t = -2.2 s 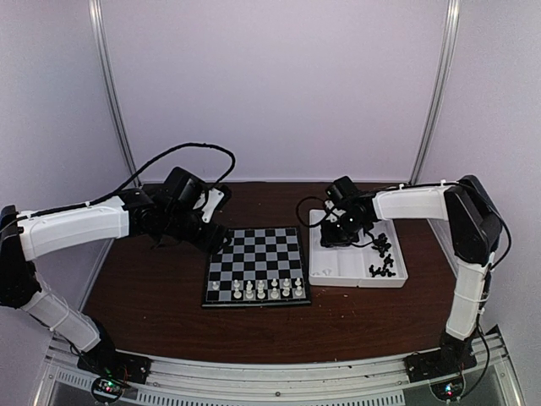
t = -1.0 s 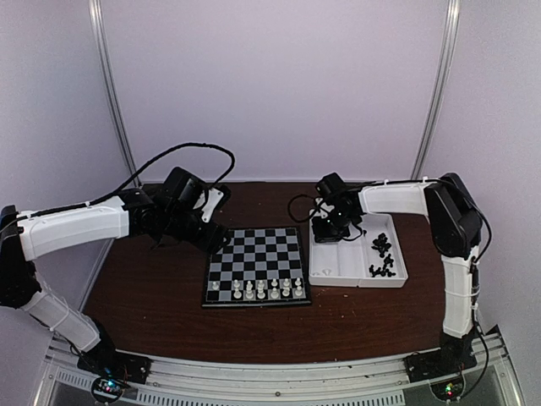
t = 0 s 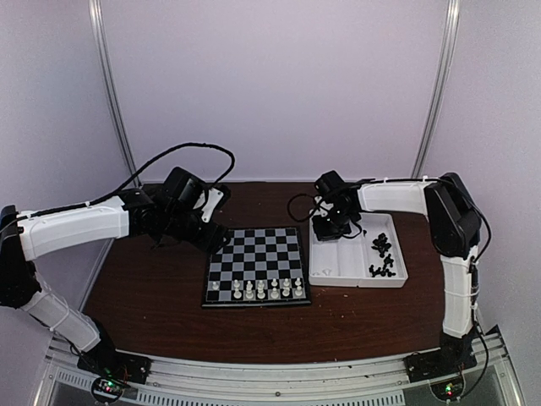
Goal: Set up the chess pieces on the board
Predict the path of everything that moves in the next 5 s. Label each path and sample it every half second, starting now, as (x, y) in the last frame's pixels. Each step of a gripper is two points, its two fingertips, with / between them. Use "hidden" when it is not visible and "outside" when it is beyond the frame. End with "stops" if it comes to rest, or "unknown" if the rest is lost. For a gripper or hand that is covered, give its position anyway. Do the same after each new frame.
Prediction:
chessboard: (256, 266) (256, 266) (256, 266) (256, 266) (256, 266) (256, 266) (256, 266) (256, 266) (262, 267) (270, 268) (274, 269)
white pawn: hidden hidden (295, 234) (269, 239) hidden hidden hidden hidden hidden hidden hidden
white chess piece: (326, 272) (326, 272) (326, 272) (326, 272) (326, 272) (326, 272) (326, 272) (326, 272) (331, 274) (338, 276) (344, 277)
white chess piece: (316, 273) (316, 273) (316, 273) (316, 273) (316, 273) (316, 273) (316, 273) (316, 273) (322, 275) (330, 278) (334, 279)
left gripper: (221, 251)/(231, 240) (217, 249)/(226, 238) (207, 244)/(214, 231) (198, 242)/(204, 230) (192, 247)/(197, 237) (187, 256)/(191, 248) (188, 268)/(192, 263) (196, 280)/(199, 274) (206, 286)/(209, 281) (216, 291)/(218, 286) (218, 293)/(221, 288)
right gripper: (319, 240)/(323, 240) (314, 233)/(318, 235) (294, 233)/(298, 235) (268, 236)/(272, 239) (250, 246)/(254, 249) (236, 256)/(241, 259) (233, 256)/(238, 260) (229, 261)/(235, 264) (232, 267)/(237, 270) (237, 274)/(242, 277) (240, 278)/(245, 282)

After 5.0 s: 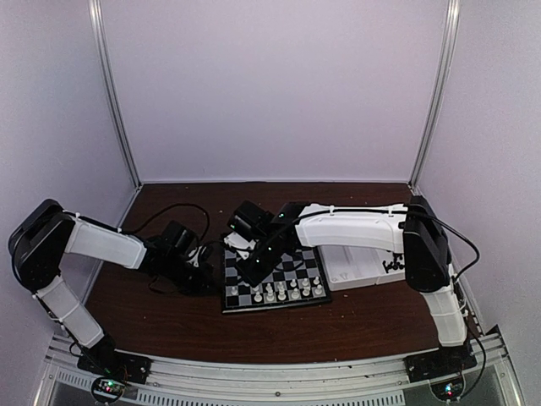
left gripper: (219, 293)/(221, 288) (211, 283)/(215, 278) (203, 279)/(206, 274) (200, 276)/(204, 271) (198, 273)/(201, 268) (197, 273)/(200, 268) (197, 273)/(200, 268) (196, 271)/(199, 266) (197, 263)/(200, 258) (198, 252)/(201, 247) (195, 246)/(198, 241)
right gripper: (240, 278)/(245, 282) (239, 280)/(244, 283) (239, 281)/(244, 284) (239, 284)/(244, 287) (240, 288)/(245, 289) (241, 289)/(246, 290) (240, 287)/(248, 289) (238, 276)/(248, 279) (266, 261)/(276, 265) (313, 248)/(322, 252) (322, 262)/(335, 260)

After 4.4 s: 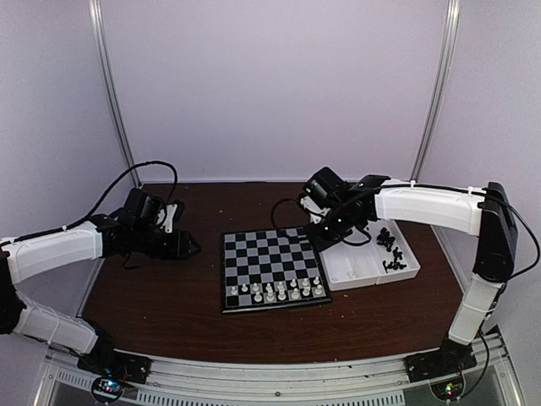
white chess piece: (350, 275) (350, 275) (350, 275) (349, 275) (348, 276) (345, 277) (345, 275) (346, 274) (343, 259) (320, 241) (292, 223)
white chess piece: (334, 279) (334, 279) (334, 279) hidden hidden hidden (341, 268) (344, 269) (341, 253) (318, 234) (291, 215)
left gripper: (199, 253)/(201, 248) (196, 247)/(198, 242) (193, 241)/(195, 236) (191, 240)/(194, 235) (190, 239)/(193, 234) (189, 239)/(192, 234) (189, 235)/(191, 230) (192, 237)/(195, 232) (199, 236)/(201, 231) (226, 231)/(228, 226) (258, 226)/(259, 221)
right gripper: (312, 246)/(320, 251) (321, 260)/(333, 259) (330, 274)/(346, 267) (333, 280)/(350, 273) (335, 282)/(351, 275) (334, 278)/(344, 273) (334, 267)/(344, 265) (339, 269)/(346, 266) (337, 251)/(343, 250) (315, 230)/(321, 231) (288, 210)/(293, 213)

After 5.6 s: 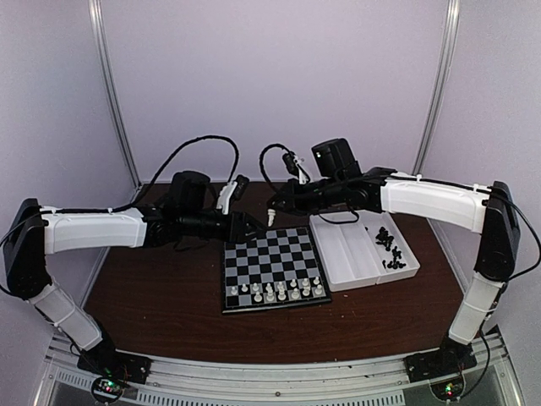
white chess piece: (270, 221) (266, 221) (266, 229) (281, 253) (292, 249) hidden hidden hidden hidden (292, 250) hidden
white chess piece: (271, 212) (267, 214) (263, 217) (263, 217) hidden hidden hidden (275, 257) stops
left gripper: (265, 233)/(267, 227) (263, 232)/(266, 226) (262, 230)/(264, 225) (256, 233)/(258, 229) (245, 242)/(247, 238) (237, 245)/(240, 241) (235, 246)/(238, 241) stops
right gripper: (268, 207)/(273, 210) (263, 209)/(268, 212) (260, 212)/(265, 215) (265, 220)/(270, 224) (274, 238)/(278, 241) (272, 251)/(276, 255) (270, 254)/(276, 258) (270, 253)/(278, 260) (281, 248)/(290, 254) (289, 247)/(298, 252) (289, 252)/(297, 255)

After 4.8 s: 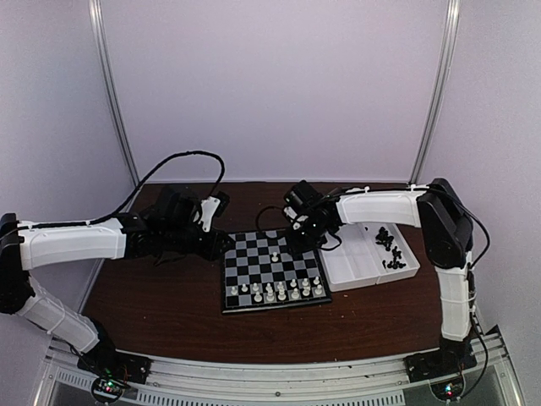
white chess piece: hidden hidden hidden hidden (289, 210) (287, 211) (282, 214) stops
left gripper: (233, 247)/(236, 242) (233, 247)/(236, 242) (233, 247)/(236, 242) (238, 243)/(241, 238) (261, 220)/(263, 214) (273, 211)/(275, 204) (276, 214)/(280, 204) (277, 216)/(281, 204) stops
right gripper: (288, 251)/(298, 255) (289, 252)/(297, 255) (292, 252)/(297, 255) (294, 249)/(299, 251) (291, 225)/(296, 223) (287, 216)/(292, 213) (283, 219)/(288, 215) (280, 220)/(285, 216) stops

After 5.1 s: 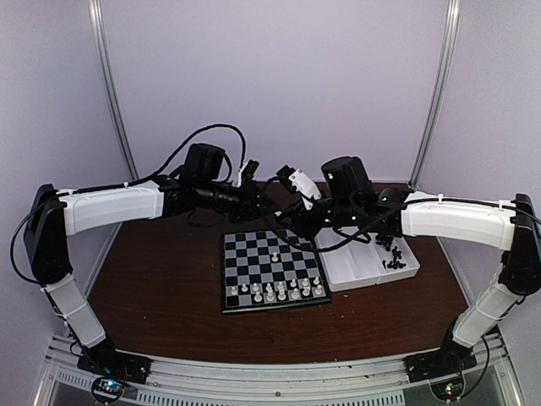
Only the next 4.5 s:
white chess piece: (278, 214) (260, 235) (238, 261) (234, 284) (242, 291) (243, 297) (243, 298) (244, 298) (245, 299) hidden
left gripper: (276, 214)/(280, 209) (258, 234)/(262, 230) (235, 260)/(241, 256) (232, 284)/(237, 280) (238, 293)/(243, 287) (240, 299)/(245, 293) (240, 300)/(246, 294) (242, 300)/(248, 294) stops
right gripper: (276, 220)/(284, 213) (290, 222)/(300, 223) (308, 223)/(320, 237) (310, 220)/(325, 241) (311, 220)/(326, 242) stops

